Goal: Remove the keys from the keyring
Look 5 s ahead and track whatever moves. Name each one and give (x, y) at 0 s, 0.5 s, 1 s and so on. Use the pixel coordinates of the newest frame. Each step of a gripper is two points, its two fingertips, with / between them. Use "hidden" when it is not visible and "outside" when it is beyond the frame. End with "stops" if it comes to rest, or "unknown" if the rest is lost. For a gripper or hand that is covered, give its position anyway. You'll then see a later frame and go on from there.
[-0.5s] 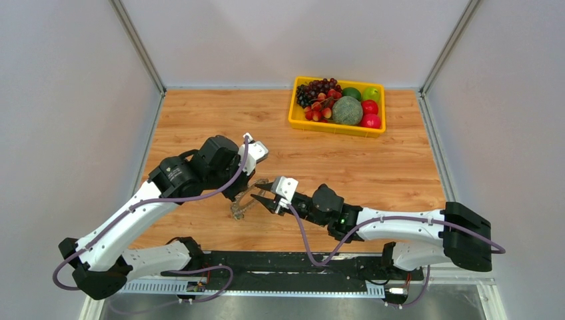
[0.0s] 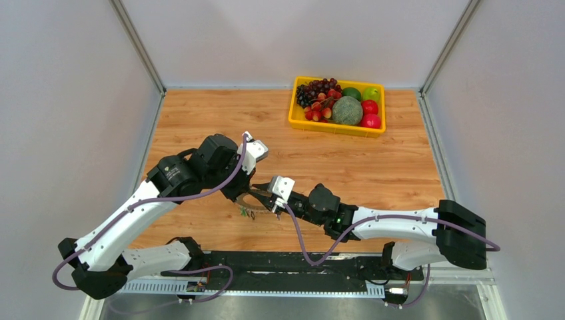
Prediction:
large metal keyring disc with keys: (252, 201) (252, 202) (253, 204) (256, 203) (259, 202) (258, 206) (259, 203) (256, 203) (257, 204) (267, 212) (260, 206)
robot's left gripper: (249, 190)/(249, 190) (248, 189)/(248, 189) (249, 190)/(249, 190) (255, 199)/(255, 199) stops
robot's right gripper: (249, 191)/(252, 185) (250, 189)/(250, 189) (252, 194)/(252, 194) (258, 205)/(258, 204) (263, 207)/(265, 200) (263, 198)/(265, 192) (259, 201)/(260, 195) (257, 196)/(258, 193) (256, 197)/(256, 197) (260, 208)/(260, 208) (262, 214)/(263, 201)

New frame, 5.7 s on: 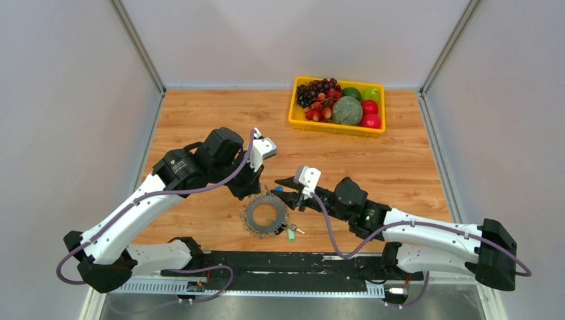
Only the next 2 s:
robot's left gripper: (259, 191)/(259, 191) (246, 158)/(246, 158) (228, 145)/(237, 146) (210, 129)/(235, 131) (192, 149)/(218, 152)
robot's right gripper: (271, 189)/(275, 181) (297, 179)/(305, 174) (306, 181)/(320, 174) (298, 179)/(324, 170) (329, 145)/(356, 145)

